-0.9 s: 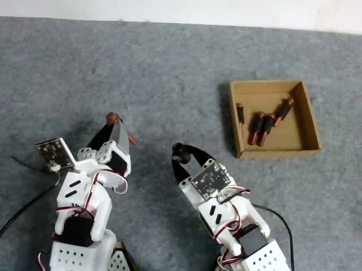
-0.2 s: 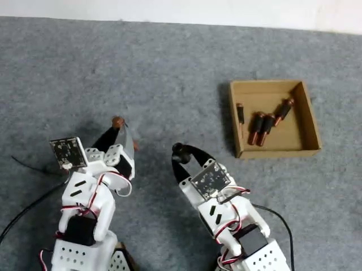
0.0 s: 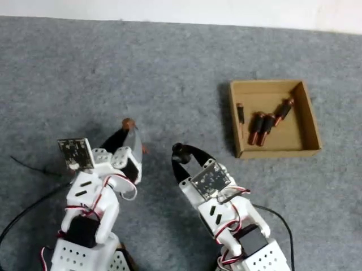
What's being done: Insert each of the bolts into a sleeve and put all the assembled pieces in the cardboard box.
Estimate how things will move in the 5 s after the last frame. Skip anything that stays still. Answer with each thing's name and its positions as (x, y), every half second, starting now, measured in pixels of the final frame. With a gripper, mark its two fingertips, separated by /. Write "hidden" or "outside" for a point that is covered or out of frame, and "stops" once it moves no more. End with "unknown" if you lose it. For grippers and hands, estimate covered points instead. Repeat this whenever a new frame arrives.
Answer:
copper bolt: (136, 137) (143, 132) (147, 127) (157, 131) (163, 136) (172, 146) (178, 155) (182, 160) (189, 158) (215, 147) (247, 124)
black sleeve: (181, 153) (181, 153) (181, 153) (181, 155) (182, 157) (182, 158) (182, 159) (182, 160) (188, 157) (214, 147) (247, 123)
left gripper: (126, 128)/(135, 125) (128, 124)/(137, 119) (132, 121)/(140, 116) (142, 123)/(151, 118) (149, 128)/(158, 124) (159, 138)/(168, 137) (166, 147)/(176, 147) (149, 146)/(172, 140) (128, 142)/(156, 129) (110, 138)/(123, 134) (100, 136)/(104, 138)
right gripper: (173, 155)/(183, 146) (173, 155)/(183, 146) (173, 155)/(183, 146) (173, 157)/(184, 147) (173, 159)/(184, 149) (173, 160)/(184, 149) (173, 161)/(185, 150) (173, 161)/(185, 150) (179, 158)/(190, 147) (204, 148)/(217, 139) (238, 125)/(251, 120)

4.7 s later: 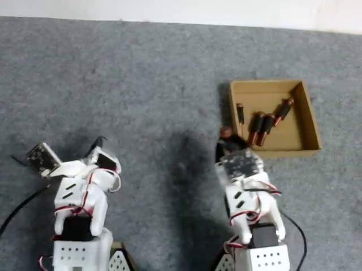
copper bolt: (230, 142) (258, 112) (275, 95) hidden hidden hidden (281, 148) stops
black sleeve: (230, 141) (258, 111) (275, 94) hidden hidden hidden (278, 148) stops
left gripper: (101, 137)/(106, 139) (98, 135)/(103, 137) (97, 134)/(101, 136) (97, 134)/(101, 136) (97, 133)/(101, 136) (97, 135)/(101, 137) (97, 140)/(101, 142) (100, 149)/(104, 151) (110, 166)/(114, 167) (109, 175)/(113, 176) (109, 178)/(113, 180)
right gripper: (219, 142)/(233, 135) (250, 113)/(263, 110) (267, 99)/(280, 97) (262, 106)/(278, 104) (256, 113)/(275, 111) (247, 124)/(270, 120) (231, 139)/(260, 132) (225, 153)/(252, 146) (224, 183)/(235, 180) (225, 191)/(231, 189) (225, 191)/(231, 189)

